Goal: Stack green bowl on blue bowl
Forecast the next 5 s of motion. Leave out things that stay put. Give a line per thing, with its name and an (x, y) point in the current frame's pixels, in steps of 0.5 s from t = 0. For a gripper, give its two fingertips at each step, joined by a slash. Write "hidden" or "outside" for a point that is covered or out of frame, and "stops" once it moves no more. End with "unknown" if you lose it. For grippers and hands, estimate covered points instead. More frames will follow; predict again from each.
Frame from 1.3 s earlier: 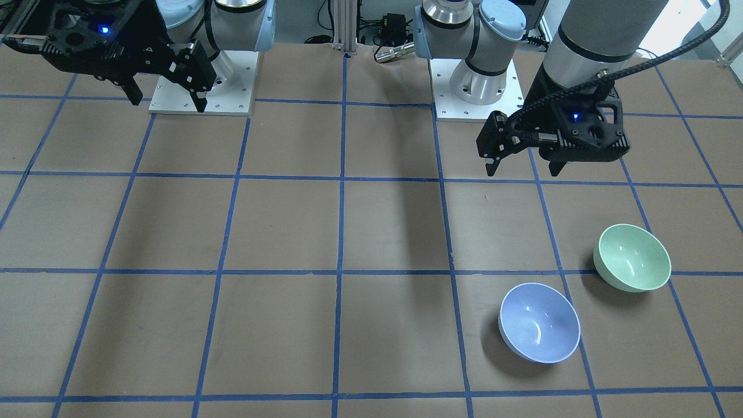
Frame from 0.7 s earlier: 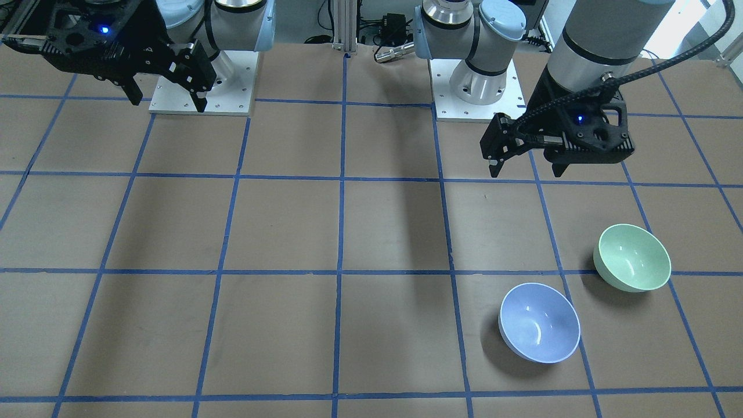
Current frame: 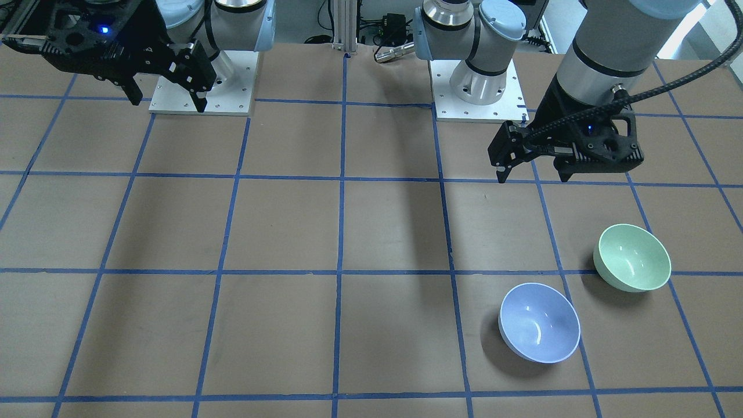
robot's left gripper: (559, 179)/(503, 180) (561, 181)/(506, 182) (564, 180)/(509, 180) (595, 184)/(541, 186) (637, 189)/(589, 191) (676, 188)/(635, 188) (705, 219)/(663, 215) (695, 242)/(657, 235) (671, 248)/(638, 242) (662, 251)/(631, 245) (651, 254)/(629, 250)

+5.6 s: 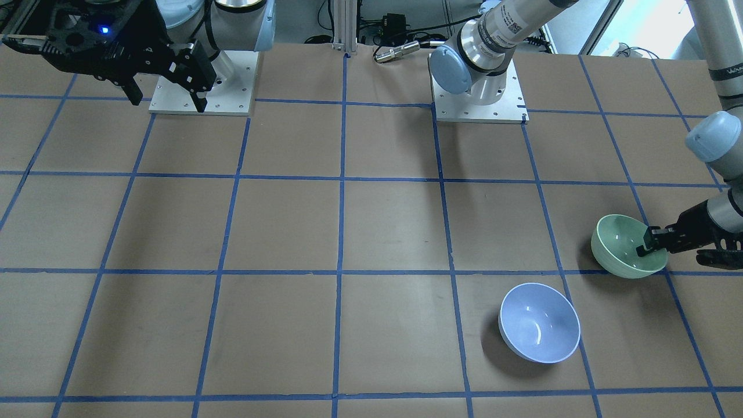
green bowl: (629, 246) (635, 247) (641, 250) (630, 264) (614, 280) (595, 290) (576, 301) (558, 311) (546, 319) stops
robot's left gripper: (641, 254)/(638, 253) (648, 253)/(646, 252) (658, 254)/(656, 254) (657, 264)/(654, 264) (618, 286)/(615, 286) (590, 311)/(587, 312) (583, 308)/(581, 309) (580, 306)/(575, 306) (599, 300)/(569, 304) (609, 269)/(564, 275) (559, 217)/(504, 218)

